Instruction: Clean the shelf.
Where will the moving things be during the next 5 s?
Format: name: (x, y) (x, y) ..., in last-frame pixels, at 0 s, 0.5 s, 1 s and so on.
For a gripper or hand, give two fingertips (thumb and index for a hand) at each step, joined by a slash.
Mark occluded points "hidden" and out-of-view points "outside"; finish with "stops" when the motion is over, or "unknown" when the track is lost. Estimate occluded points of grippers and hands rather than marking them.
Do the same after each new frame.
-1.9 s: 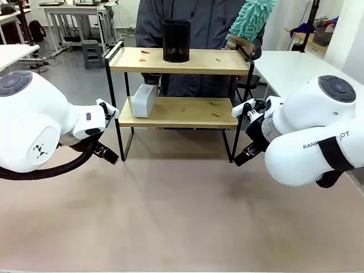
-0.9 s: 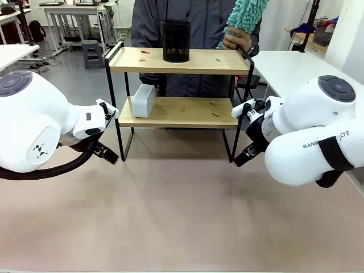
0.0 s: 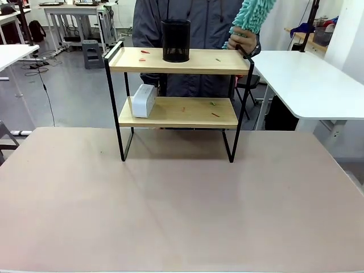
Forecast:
teal microfiber duster: (255, 10) (274, 32) (293, 65) (303, 82) (299, 81) (295, 80) (293, 81) (291, 82) (292, 84) (310, 79) (339, 70)
white rectangular box: (144, 101) (144, 101) (144, 101) (144, 101) (144, 101) (144, 101) (144, 101) (144, 101) (144, 101) (144, 101) (148, 93)
hand on the left: (162, 126)/(157, 132) (162, 126)/(157, 132) (162, 126)/(157, 132) (162, 126)/(157, 132) (162, 126)/(158, 132) (163, 126)/(158, 132) (163, 126)/(158, 132) (161, 126)/(157, 132) (158, 125)/(153, 131) (150, 122)/(145, 129) (145, 108)/(142, 116)
hand on the right: (244, 27)/(233, 29) (255, 42)/(244, 47) (263, 62)/(252, 73) (268, 72)/(257, 88) (268, 71)/(257, 87) (267, 70)/(257, 87) (266, 70)/(256, 88) (261, 80)/(254, 97) (251, 105)/(250, 118) (237, 117)/(239, 127) (224, 113)/(227, 123)
robot's right gripper: outside outside outside outside (339, 97)/(335, 66) (309, 100)/(303, 69) (301, 88)/(301, 84) (302, 91)/(300, 81) (301, 87)/(300, 83) (314, 81)/(313, 77) outside

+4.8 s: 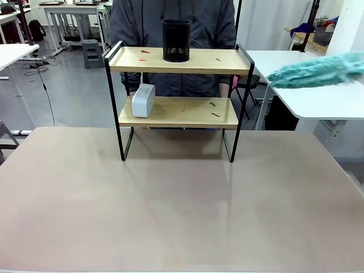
teal microfiber duster: (338, 69) (340, 71) (342, 73) (344, 75) (346, 77) (346, 78) (348, 95) (312, 114) (274, 118) (253, 113) (242, 111)
white rectangular box: (144, 101) (153, 82) (162, 63) (171, 44) (180, 25) (178, 13) (175, 9) (175, 9) (184, 9) (198, 9) (205, 9)
hand on the left: (142, 117)/(138, 125) (150, 96)/(149, 103) (157, 74)/(160, 80) (165, 53)/(172, 57) (172, 32)/(183, 35) (170, 14)/(182, 14) (166, 12)/(178, 10) (166, 13)/(179, 11) (175, 11)/(188, 8) (190, 8)/(203, 6) (198, 7)/(211, 5)
hand on the right: (223, 113)/(226, 122) (226, 114)/(229, 123) (229, 114)/(232, 124) (231, 115)/(235, 125) (234, 116)/(237, 126) (233, 110)/(235, 119) (231, 106)/(233, 116) (231, 106)/(233, 117) (235, 109)/(236, 120) (242, 115)/(240, 125) (245, 116)/(243, 127)
robot's right gripper: outside outside outside outside outside outside outside (363, 146)/(362, 144) (300, 142)/(298, 140) (272, 134)/(269, 134) (258, 131)/(254, 130)

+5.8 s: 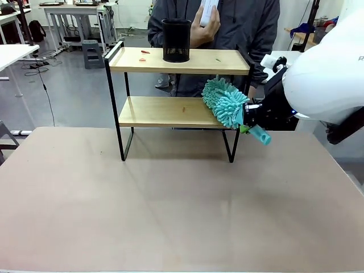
teal microfiber duster: (234, 109) (218, 121) (201, 133) (185, 146) (242, 137) (297, 124) (353, 111) (363, 107) (363, 107) (363, 107) (347, 89)
white rectangular box: (209, 9) (208, 9) (207, 10) (206, 10) (207, 10) (188, 33) (164, 60) (152, 87) (146, 96) stops
black mesh pen holder: (176, 41) (176, 41) (176, 41) (176, 41) (176, 41) (176, 41) (176, 41) (176, 41) (176, 41) (179, 39) (178, 31)
pink paper scrap: (184, 109) (163, 133) (143, 157) (122, 181) (125, 182) stops
hand on the left: (202, 6)/(214, 6) (201, 6)/(213, 6) (200, 7)/(212, 7) (198, 8)/(211, 7) (199, 9)/(212, 8) (185, 32)/(189, 34) (167, 61)/(158, 66) (155, 74)/(139, 83) (172, 32)/(155, 34) (191, 35)/(158, 13) (191, 30)/(160, 8)
hand on the right: (247, 115)/(245, 126) outside outside outside (243, 118)/(242, 129) (242, 118)/(242, 129) (240, 119)/(242, 130) (239, 119)/(242, 130) (239, 119)/(241, 130) (236, 117)/(238, 127) (233, 115)/(235, 125)
robot's right gripper: (245, 133)/(242, 132) (241, 140)/(237, 139) (219, 141)/(216, 140) (214, 162)/(212, 161) (281, 159)/(281, 157) outside outside outside outside outside outside

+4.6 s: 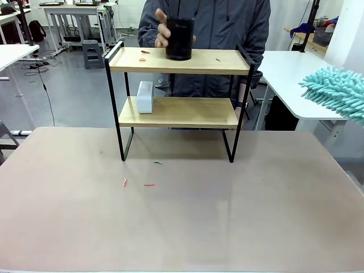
teal microfiber duster: (363, 107) (343, 84) (322, 61) (301, 39) (266, 44) (231, 49) (196, 53) (169, 55) (187, 56) (263, 40) (320, 50)
black mesh pen holder: (180, 39) (178, 30) (176, 20) (173, 11) (186, 7) (199, 3) (206, 1) (205, 3) (208, 6) (208, 6) hidden
red paper scrap: (146, 52) (146, 52) (146, 52) (146, 52) (146, 52) (146, 52) (146, 52) hidden hidden (80, 190) (80, 192)
pink paper scrap: (142, 60) (142, 60) (142, 60) (142, 60) (142, 60) (142, 60) (139, 60) (131, 61) hidden (136, 177) (135, 177)
green paper scrap: (218, 60) (218, 60) (218, 60) (218, 60) hidden hidden hidden hidden hidden (114, 193) (114, 193)
hand on the left: (195, 38)/(158, 11) (191, 28)/(161, 7) (187, 18)/(164, 4) (183, 9)/(167, 0) (194, 6)/(181, 0) (204, 4)/(196, 0) (210, 4)/(205, 0) (210, 6)/(206, 0) (215, 7)/(209, 0) stops
hand on the right: (235, 117)/(237, 127) (232, 115)/(234, 125) (229, 113)/(231, 123) (225, 111)/(227, 121) (231, 114)/(233, 124) (237, 116)/(238, 127) (240, 118)/(242, 129) stops
robot's right gripper: outside outside (328, 58)/(326, 55) (318, 64)/(315, 62) (280, 79)/(276, 78) (252, 75)/(247, 75) (207, 68)/(203, 68) (183, 76)/(178, 76) (221, 74)/(219, 72) (329, 55)/(331, 51) outside

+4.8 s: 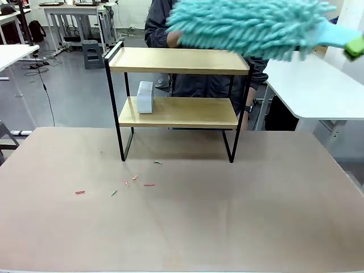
teal microfiber duster: (290, 30) (363, 80) (363, 98) (363, 117) (363, 118) (363, 113) (360, 99) (355, 116) (325, 135) (279, 143) (233, 150)
black mesh pen holder: hidden (205, 8) (191, 24) (177, 40) stops
hand on the left: (213, 7)/(208, 0) (215, 8)/(205, 0) (204, 24)/(184, 9) (193, 40)/(163, 18) (197, 43)/(181, 34) (170, 118)/(166, 129) (171, 119)/(167, 129) (169, 119)/(164, 129) outside outside outside
robot's left gripper: outside outside outside outside outside outside (29, 93)/(51, 114) (88, 115)/(101, 135) (108, 117)/(120, 134) (157, 133)/(165, 150) (162, 150)/(170, 164)
robot's right gripper: (347, 56)/(349, 51) outside (357, 148)/(356, 144) outside outside outside outside outside outside (303, 176)/(305, 174) (283, 162)/(285, 159)

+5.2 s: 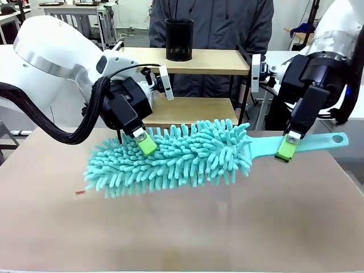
teal microfiber duster: (215, 153) (214, 154) (207, 153) (162, 125) (82, 70) (32, 56) (39, 99) (40, 101) (41, 101) (58, 92) (129, 49)
hand on the left: outside outside outside (167, 119)/(162, 129) (167, 119)/(162, 129) (165, 119)/(160, 129) (121, 100)/(114, 107) (65, 72)/(56, 73) (67, 75)/(60, 71) (81, 72)/(73, 68) (139, 73)/(133, 75)
hand on the right: (238, 118)/(239, 129) (237, 118)/(239, 129) (237, 118)/(239, 129) (238, 118)/(240, 129) (238, 118)/(240, 129) (238, 118)/(240, 129) (239, 118)/(240, 129) (239, 118)/(241, 129) (239, 117)/(241, 128) (237, 115)/(238, 126) (233, 108)/(234, 119)
robot's left gripper: (156, 156)/(164, 167) (157, 170)/(158, 172) (155, 169)/(158, 173) (118, 165)/(123, 168) (56, 112)/(64, 115) (20, 74)/(23, 79) (57, 107)/(57, 113) (49, 102)/(49, 107) (48, 94)/(48, 116) (45, 94)/(47, 114) (56, 105)/(63, 132)
robot's right gripper: (281, 161)/(283, 158) (282, 161)/(283, 158) (279, 161)/(284, 150) (311, 121)/(320, 99) (345, 149)/(348, 121) stops

